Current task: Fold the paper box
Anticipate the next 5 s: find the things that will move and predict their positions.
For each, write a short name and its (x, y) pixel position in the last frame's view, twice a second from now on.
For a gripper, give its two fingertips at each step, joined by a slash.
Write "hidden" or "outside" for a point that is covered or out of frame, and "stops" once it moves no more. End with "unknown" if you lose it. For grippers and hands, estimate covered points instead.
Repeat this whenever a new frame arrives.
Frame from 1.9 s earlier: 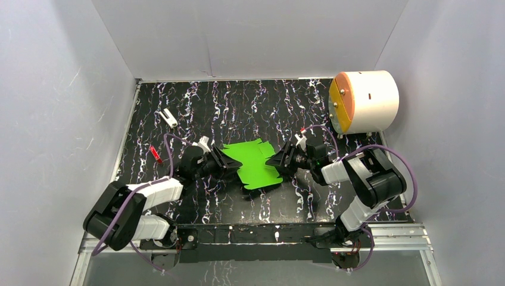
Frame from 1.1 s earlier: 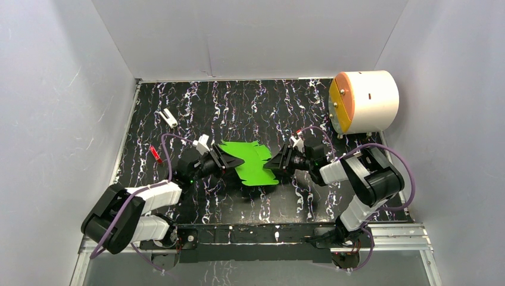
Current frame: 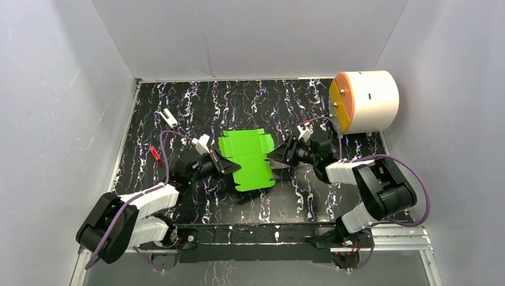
green paper box blank: (249, 159) (250, 156) (251, 156) (253, 156) (253, 156) (254, 159) (257, 162) (258, 164) stops
robot's right gripper: (268, 154)/(274, 157) (267, 151)/(271, 153) (269, 150)/(270, 150) (270, 151)/(270, 152) (269, 154)/(270, 153) (269, 148)/(276, 145) (263, 140)/(269, 131) (262, 137)/(265, 127) (262, 140)/(262, 135) (262, 142)/(262, 138) (262, 145)/(261, 140)

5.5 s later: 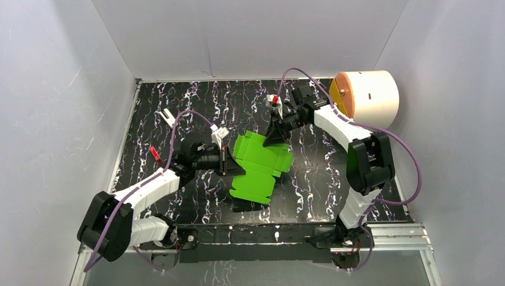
green paper box blank: (260, 166) (257, 165) (256, 164) (255, 165) (254, 165) (254, 165) (254, 165) (254, 166) (252, 168) (251, 173) (250, 180)
robot's left gripper: (246, 172)/(246, 172) (242, 170)/(243, 170) (218, 162)/(227, 160) (234, 156)/(238, 153) (248, 150)/(250, 148) (249, 153)/(251, 151) (250, 155)/(252, 153) (250, 155)/(253, 153) (252, 156)/(254, 154) (253, 157)/(255, 155) (254, 160)/(255, 158)
robot's right gripper: (262, 144)/(262, 141) (262, 144)/(262, 142) (260, 144)/(260, 143) (258, 145)/(258, 145) (258, 147)/(258, 146) (258, 146)/(259, 145) (258, 142)/(259, 140) (259, 142)/(259, 141) (259, 143)/(259, 143) (255, 148)/(255, 148) (255, 156)/(255, 156)

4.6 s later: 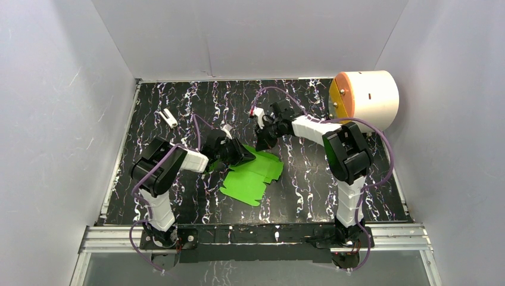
robot's left gripper: (253, 158)/(255, 156) (254, 160)/(256, 158) (247, 160)/(249, 159) (248, 167)/(249, 166) (249, 167)/(250, 166) (249, 167)/(250, 166) (249, 167)/(250, 166) (244, 169)/(246, 168) (243, 175)/(245, 175) stops
robot's right gripper: (255, 150)/(255, 150) (256, 157)/(256, 157) stops

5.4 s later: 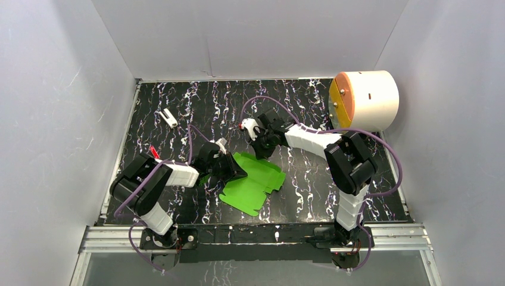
green paper box blank: (253, 182) (254, 173) (255, 169) (253, 164) (252, 165) (252, 167) (251, 170) (250, 172) (249, 175) stops
robot's left gripper: (245, 174)/(247, 173) (232, 153)/(235, 151) (220, 147)/(225, 145) (223, 162)/(229, 158) (228, 160)/(233, 157) (234, 161)/(236, 160) (230, 162)/(234, 160) (228, 162)/(234, 160) (214, 155)/(223, 153) (226, 156)/(228, 156) (225, 156)/(227, 156)
robot's right gripper: (257, 158)/(257, 158) (256, 147)/(256, 147) (253, 144)/(253, 144) (250, 135)/(250, 135) (250, 138)/(250, 138) (250, 141)/(250, 141) (246, 141)/(246, 141) (246, 142)/(246, 142) (244, 145)/(244, 145) stops

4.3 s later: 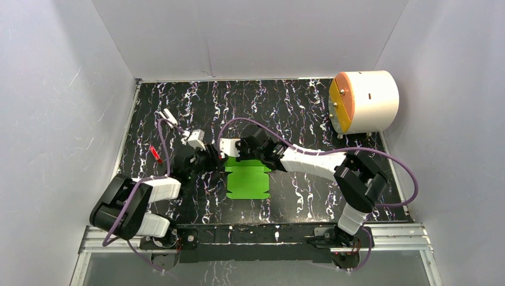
robot's left gripper: (220, 157)/(227, 156) (226, 155)/(227, 155) (225, 158)/(226, 158) (224, 160)/(225, 160) (224, 161)/(225, 161) (225, 160)/(226, 160) (225, 160)/(226, 160) (229, 159)/(230, 158) (228, 158)/(229, 158) (231, 153)/(232, 153) (234, 152)/(235, 153)
robot's right gripper: (243, 146)/(243, 146) (244, 144)/(244, 144) (244, 149)/(244, 149) (253, 142)/(260, 130) (270, 154)/(285, 148) (265, 163)/(273, 161) (264, 162)/(264, 162) (265, 161)/(266, 160) (261, 158)/(269, 156) (258, 138)/(272, 127) (253, 142)/(259, 131)

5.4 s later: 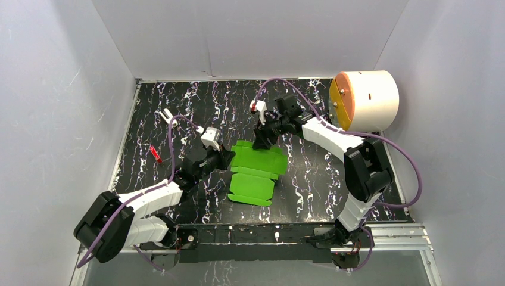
robot's left gripper: (234, 151)/(235, 152) (229, 150)/(231, 150) (219, 154)/(226, 153) (222, 168)/(230, 165) (226, 173)/(231, 170) (230, 167)/(231, 166) (234, 169)/(236, 169) (236, 171)/(240, 172) (244, 166)/(246, 165) (231, 153)/(234, 152) (228, 149)/(230, 148)
robot's right gripper: (253, 147)/(256, 140) (253, 147)/(253, 147) (252, 146)/(252, 146) (249, 147)/(249, 147) (250, 149)/(250, 149) (249, 147)/(249, 147) (248, 149)/(248, 149) (249, 152)/(249, 152) (249, 152)/(249, 152) (248, 149)/(248, 149) (247, 148)/(247, 148)

